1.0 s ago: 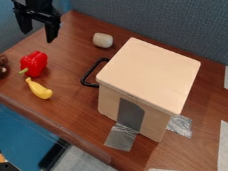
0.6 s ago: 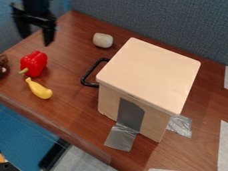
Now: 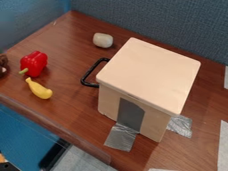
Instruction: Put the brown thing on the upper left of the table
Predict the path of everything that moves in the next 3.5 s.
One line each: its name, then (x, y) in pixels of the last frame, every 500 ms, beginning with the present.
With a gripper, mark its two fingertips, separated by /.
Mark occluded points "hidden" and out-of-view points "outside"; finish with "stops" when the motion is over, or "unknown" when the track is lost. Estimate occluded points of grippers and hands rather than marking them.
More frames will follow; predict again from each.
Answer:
brown and white plush toy: (1, 66) (1, 65) hidden hidden (25, 12) (43, 17) (64, 34) (67, 37)
black robot gripper: outside outside outside outside (16, 11)/(25, 9) (35, 16)/(44, 15) (57, 32)/(64, 31) (59, 37)/(69, 37)

